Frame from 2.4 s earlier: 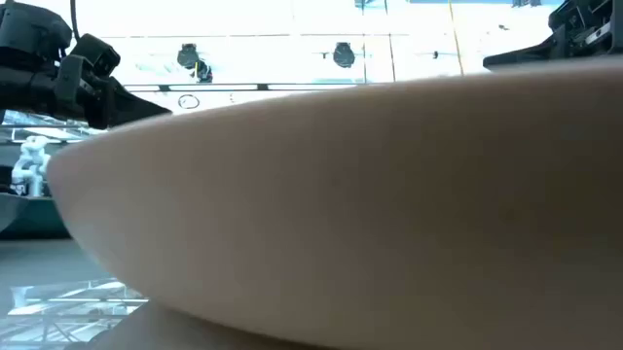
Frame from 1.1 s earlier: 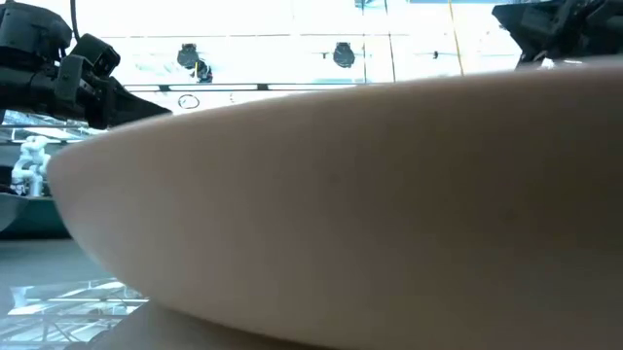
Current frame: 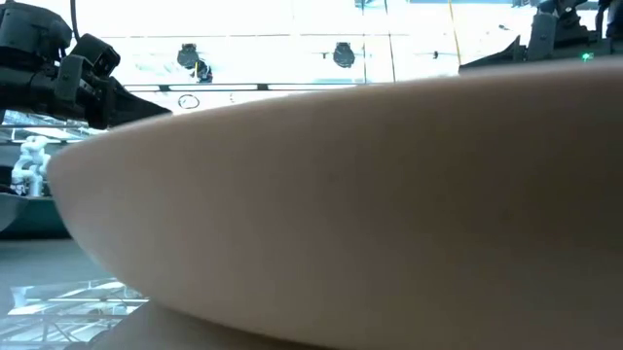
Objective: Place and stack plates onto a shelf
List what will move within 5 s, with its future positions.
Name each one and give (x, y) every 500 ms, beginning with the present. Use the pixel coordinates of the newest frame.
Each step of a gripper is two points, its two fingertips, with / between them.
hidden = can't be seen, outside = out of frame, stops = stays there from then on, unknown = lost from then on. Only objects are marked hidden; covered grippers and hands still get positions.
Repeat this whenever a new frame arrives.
robot's right gripper: (457, 69)/(457, 72) (434, 75)/(436, 78) (417, 98)/(419, 100) (399, 120)/(402, 119) (372, 146)/(373, 148) (371, 171)/(374, 176) (372, 178)/(376, 185) (366, 202)/(370, 208) (364, 204)/(365, 205) (353, 116)/(353, 117) (383, 94)/(383, 94)

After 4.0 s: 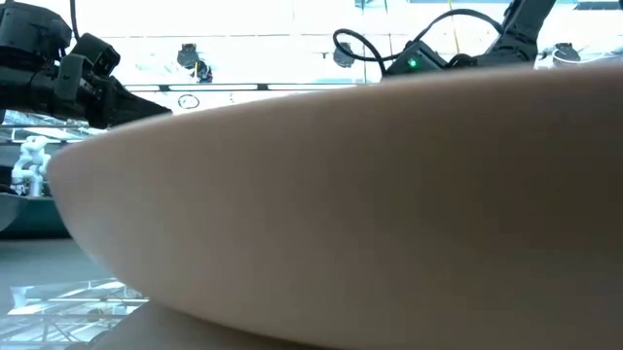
robot's left gripper: (173, 114)/(172, 114) (173, 114)/(172, 114) (173, 114)/(172, 114) (173, 114)/(172, 114) (173, 114)/(172, 114) (173, 114)/(172, 114) (173, 114)/(172, 114) (173, 114)/(172, 114) (176, 87)/(175, 86) (177, 90)/(177, 89) (166, 157)/(165, 156)
robot's right gripper: (364, 204)/(365, 205) (353, 116)/(353, 117) (383, 94)/(383, 94) (388, 132)/(389, 133) (387, 127)/(393, 129) (387, 87)/(393, 90) (407, 66)/(410, 72) (423, 56)/(422, 65) (426, 49)/(424, 59) stops

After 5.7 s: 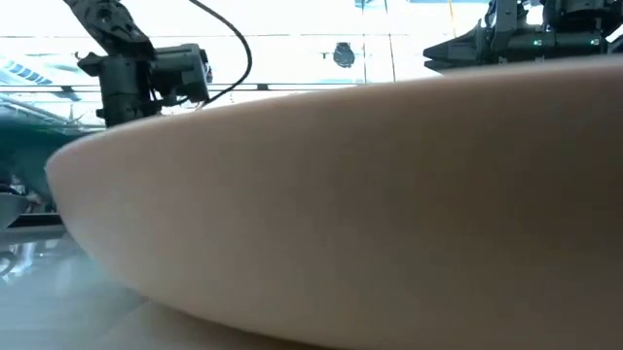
dark green plate: (56, 167) (70, 206) (73, 217) (106, 194) (192, 138) (274, 82) (331, 51) (354, 93) (358, 105) hidden hidden
robot's left gripper: (154, 219)/(137, 221) (167, 209)/(152, 207) (192, 193)/(177, 192) (179, 224)/(164, 224) (196, 175)/(196, 175) (279, 67)/(279, 67) (313, 51)/(313, 51) (331, 95)/(331, 94) (325, 101)/(326, 100) (324, 101)/(328, 97) (302, 67)/(305, 63)
robot's right gripper: (425, 52)/(424, 61) (425, 53)/(424, 62) (425, 53)/(424, 62) (425, 53)/(424, 62) (425, 53)/(424, 62) (427, 42)/(425, 52) (428, 37)/(426, 46) (428, 37)/(426, 47) (428, 38)/(426, 48) (428, 37)/(426, 47) (429, 43)/(426, 53)

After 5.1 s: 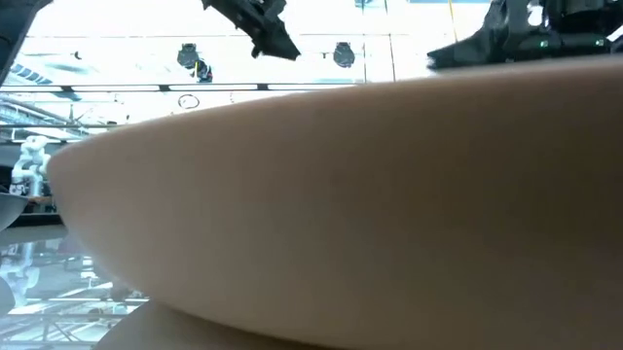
robot's left gripper: (295, 55)/(298, 51) (279, 35)/(281, 30) (274, 45)/(276, 39) (274, 53)/(276, 47) (273, 62)/(275, 57) (273, 62)/(275, 56) (273, 59)/(276, 53) (273, 65)/(275, 58) (273, 64)/(275, 58) (265, 78)/(267, 73) (225, 112)/(225, 110)
robot's right gripper: (428, 62)/(426, 71) (444, 123)/(447, 125) (479, 161)/(481, 159) (486, 196)/(488, 192) (491, 209)/(491, 208) (473, 153)/(473, 153) (383, 59)/(383, 59) (358, 109)/(358, 109) (373, 105)/(373, 105) (379, 95)/(381, 95) (399, 59)/(400, 61)

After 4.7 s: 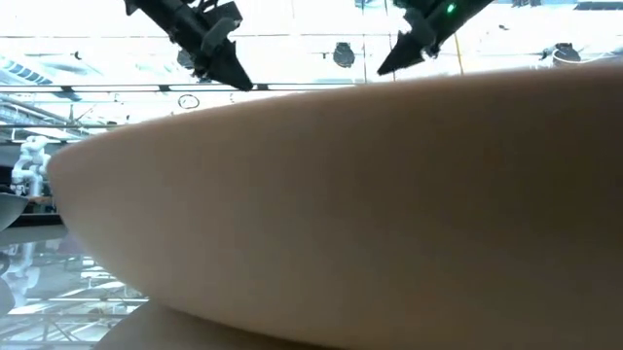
grey plate: (2, 210) (2, 210) (2, 210) (2, 210) (2, 210) (5, 214) (23, 217) (203, 139) (348, 47) (370, 86) hidden
robot's left gripper: (248, 91)/(251, 89) (208, 112)/(205, 106) (98, 138)/(77, 119) (65, 185)/(36, 166) (27, 206)/outside (21, 222)/outside (59, 235)/(57, 234) (249, 119)/(249, 119) (316, 49)/(316, 49) (336, 93)/(337, 92) (322, 98)/(326, 95)
robot's right gripper: (384, 68)/(386, 69) (409, 54)/(410, 59) (421, 32)/(420, 38) (422, 27)/(421, 34) (423, 31)/(422, 38) (423, 33)/(422, 40) (423, 33)/(422, 40) (423, 32)/(422, 38) (427, 24)/(427, 29) (425, 37)/(426, 40) (425, 42)/(426, 45)

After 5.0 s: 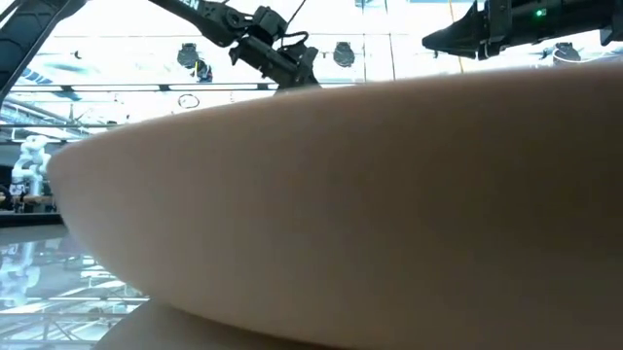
robot's left gripper: (322, 98)/(326, 95) (318, 40)/(321, 35) outside (277, 31)/(278, 23) (278, 31)/(278, 24) (270, 28)/(273, 23) (277, 47)/(281, 42) stops
robot's right gripper: (425, 42)/(426, 45) (427, 54)/(427, 57) (431, 77)/(431, 80) (433, 59)/(435, 65) (420, 48)/(424, 54) (407, 65)/(410, 68) (423, 120)/(423, 123) (421, 129)/(419, 133) (482, 166)/(479, 168) (514, 192)/(511, 194) (514, 194)/(511, 195)

